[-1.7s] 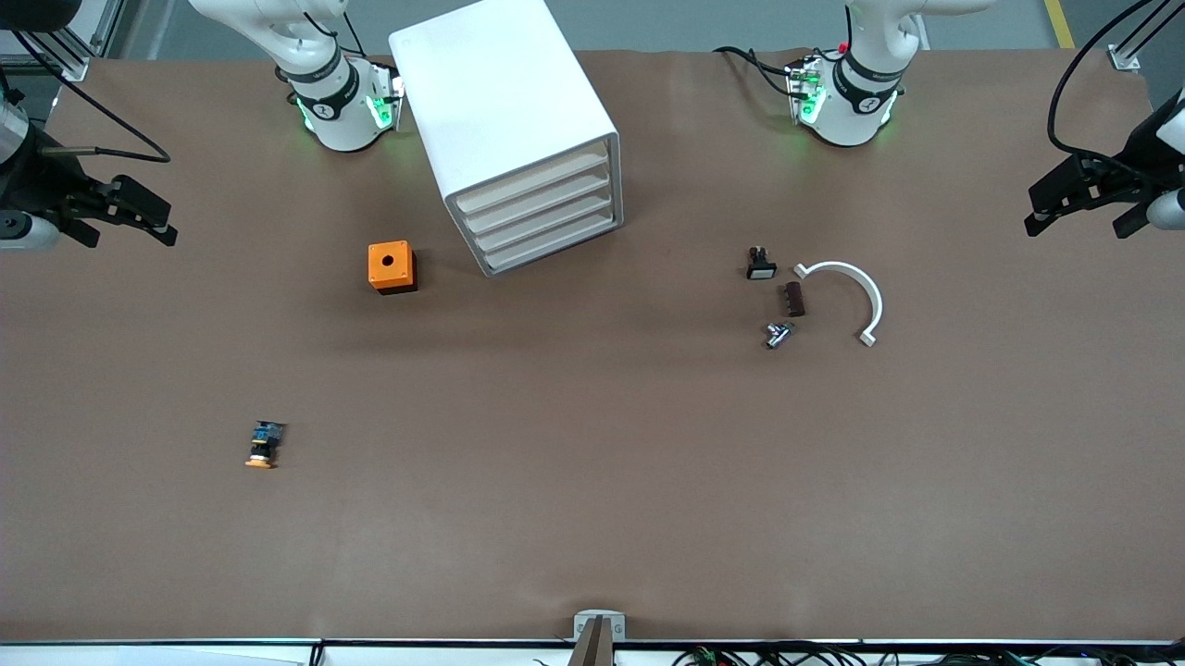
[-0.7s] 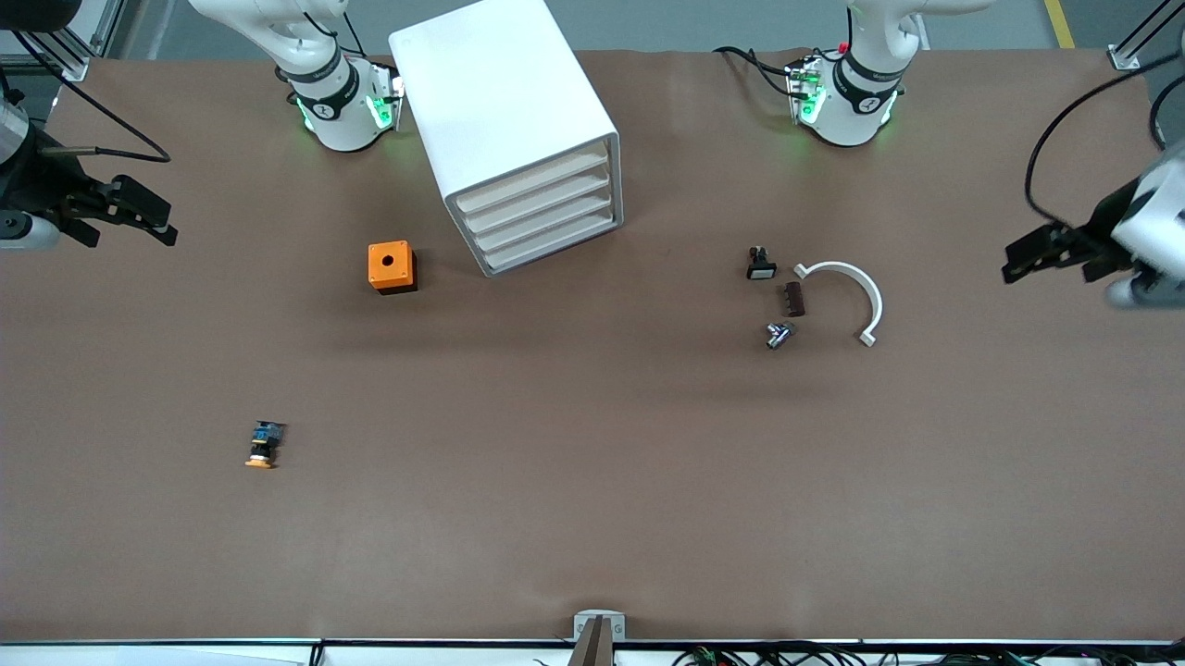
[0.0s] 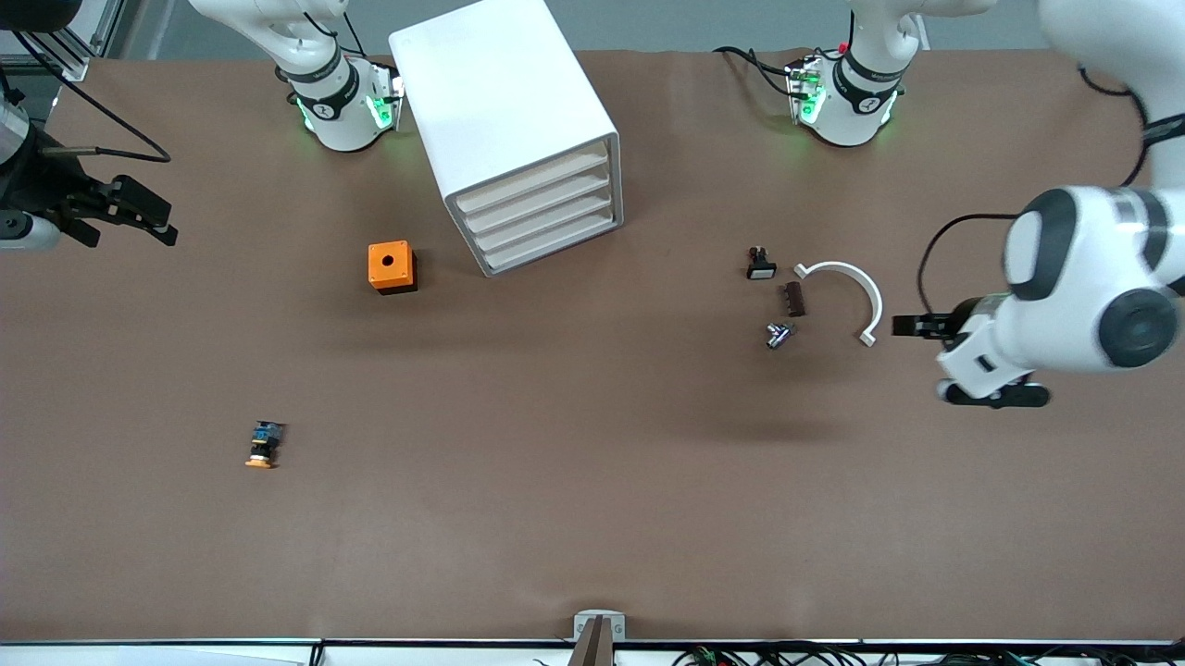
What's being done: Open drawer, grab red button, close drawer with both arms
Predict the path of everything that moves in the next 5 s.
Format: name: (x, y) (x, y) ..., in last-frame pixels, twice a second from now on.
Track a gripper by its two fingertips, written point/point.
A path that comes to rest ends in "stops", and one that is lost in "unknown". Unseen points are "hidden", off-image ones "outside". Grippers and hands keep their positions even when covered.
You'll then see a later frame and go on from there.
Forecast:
robot's left gripper: (895, 326)/(954, 327) (796, 324)/(851, 312) (717, 315)/(762, 283) (669, 310)/(698, 266) (641, 292)/(655, 246) (613, 271)/(618, 227) (598, 235)/(601, 204) (591, 223)/(593, 202) (582, 210)/(582, 191) (572, 192)/(571, 175) (568, 179)/(568, 171)
robot's right gripper: (101, 241)/(172, 240) (101, 241)/(173, 240) (101, 241)/(173, 240) (101, 241)/(173, 240) (103, 243)/(174, 243) (142, 294)/(207, 293) (158, 298)/(220, 307) (288, 275)/(341, 305) (342, 261)/(390, 297) (363, 259)/(410, 297) (387, 259)/(430, 299)

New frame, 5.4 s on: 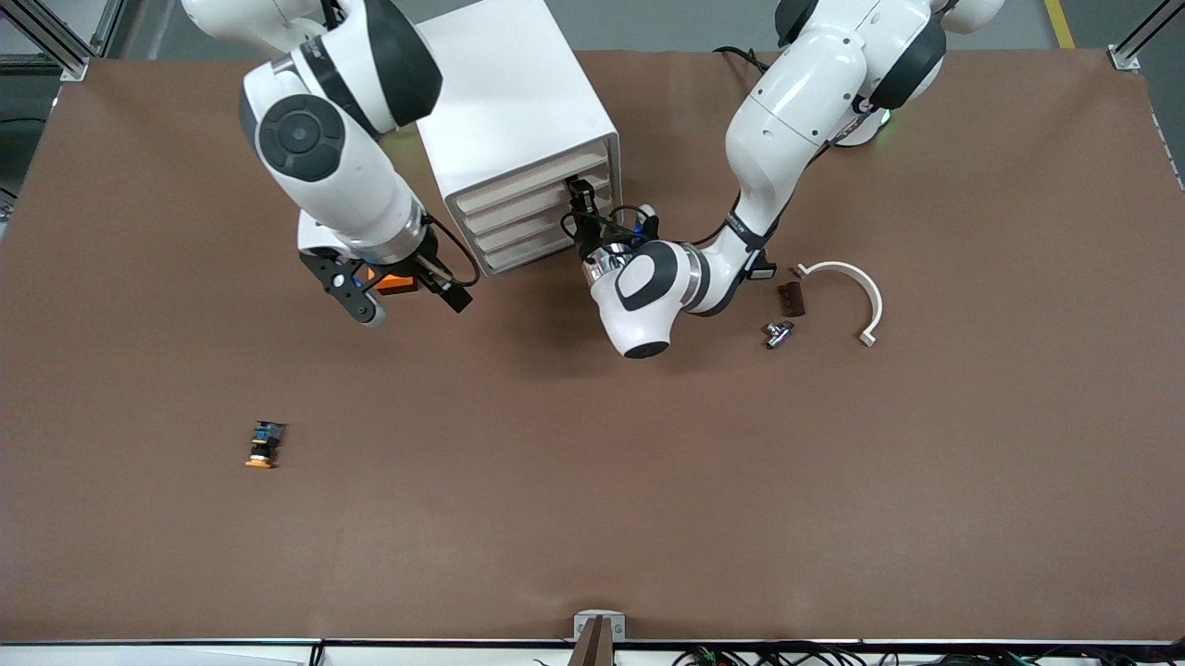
white drawer: (507, 133) (514, 148) (536, 197) (551, 229) (554, 237) stops
red push button: hidden hidden (584, 202) (601, 234) (605, 242) (607, 246) (608, 246) (610, 249) (601, 258) (508, 319) (412, 384)
robot's left gripper: (568, 177)/(568, 173) (575, 193)/(575, 189) (595, 229)/(594, 225) (621, 261)/(621, 257) (625, 268)/(625, 260) (623, 302)/(636, 265) (635, 333)/(661, 285) (649, 373)/(679, 327) (646, 394)/(681, 353) (641, 411)/(681, 377) (615, 394)/(659, 362)
robot's right gripper: (416, 260)/(458, 301) (457, 256)/(497, 297) (496, 250)/(533, 291) (535, 230)/(569, 271) (579, 225)/(610, 264) (591, 225)/(620, 264) (597, 226)/(622, 260) (610, 237)/(622, 255) (599, 247)/(612, 264) (476, 307)/(498, 320) (362, 393)/(385, 399)

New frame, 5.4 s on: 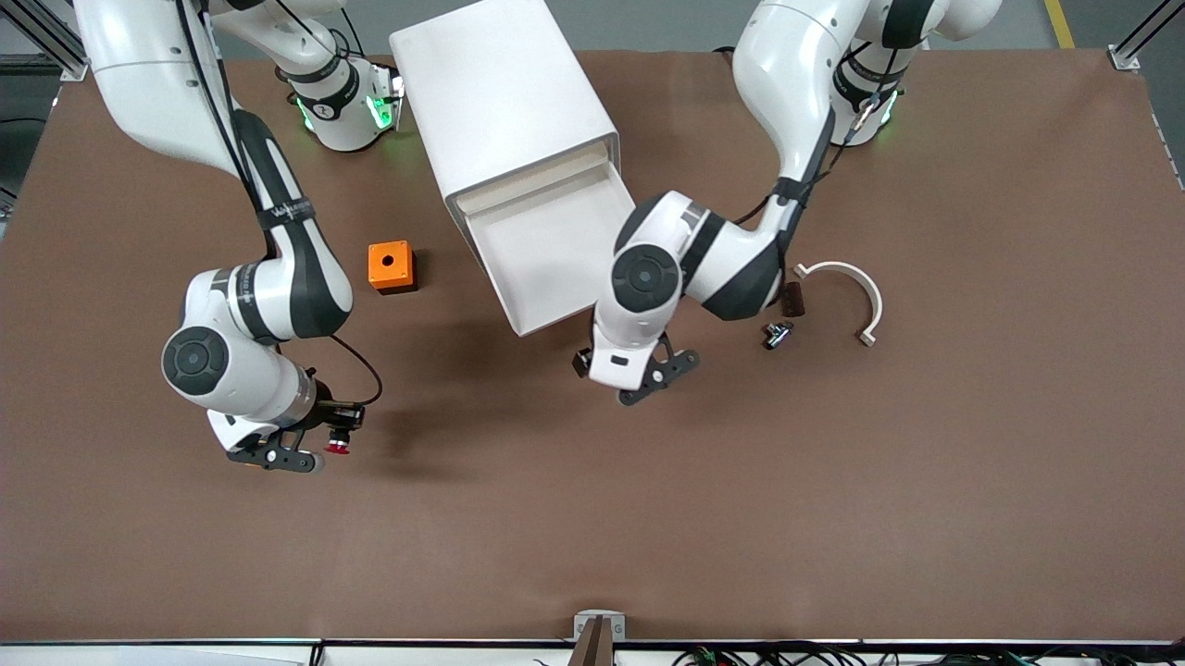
white drawer: (556, 240) (543, 214) (531, 188) (507, 133) stops
red push button: (341, 431) (327, 439) (313, 448) stops
robot's left gripper: (591, 364)/(636, 337) (560, 326)/(606, 303) (535, 280)/(580, 259) (517, 246)/(562, 225) (511, 235)/(553, 211) (511, 235)/(553, 211) (525, 240)/(573, 213) (668, 253)/(727, 233) (889, 254)/(953, 245) (984, 264)/(1048, 261) (955, 281)/(1016, 280)
robot's right gripper: (333, 419)/(355, 423) (310, 435)/(332, 437) (303, 440)/(324, 442) (306, 439)/(326, 441) (295, 434)/(339, 437) (245, 418)/(300, 420) (169, 358)/(232, 358) (112, 317)/(181, 318) (113, 316)/(182, 317) (100, 317)/(172, 319) (95, 299)/(167, 301)

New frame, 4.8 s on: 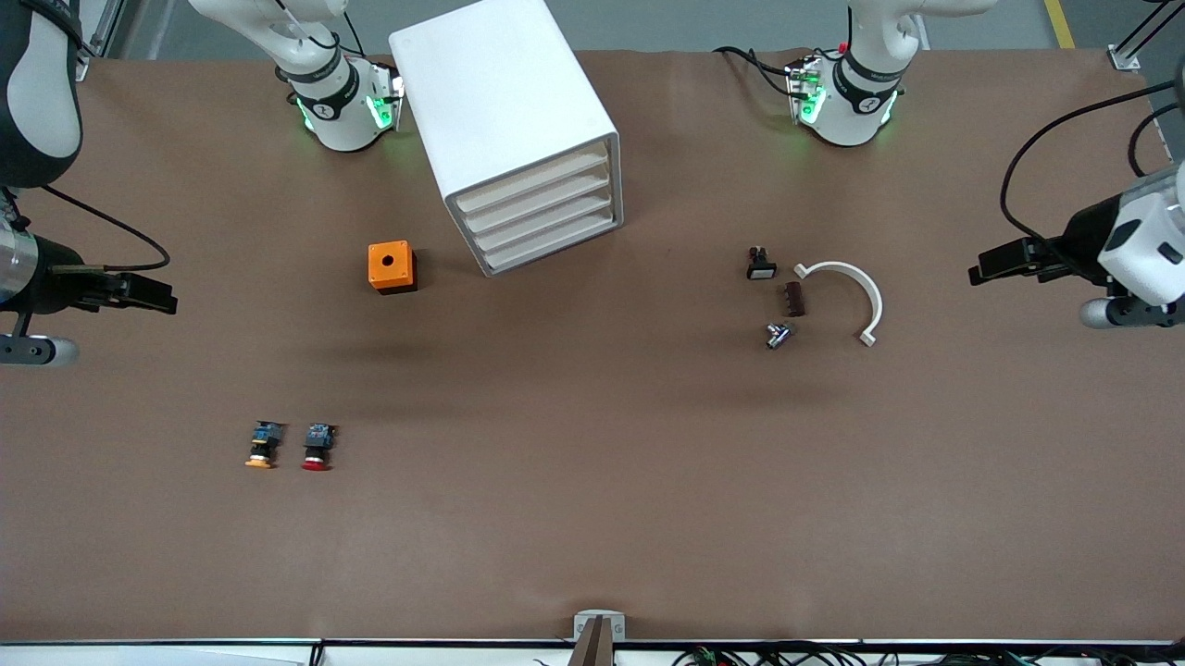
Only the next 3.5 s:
robot's left gripper: (973, 278)/(1035, 276) (948, 283)/(1011, 283) (970, 258)/(1038, 259) (996, 211)/(1070, 212) (1020, 226)/(1098, 226) (1008, 260)/(1085, 260) stops
robot's right gripper: (101, 305)/(172, 307) (79, 274)/(151, 276) (83, 250)/(154, 251) (93, 247)/(164, 247) (101, 247)/(172, 245) (100, 250)/(173, 248) (92, 256)/(168, 252) (91, 255)/(166, 252)

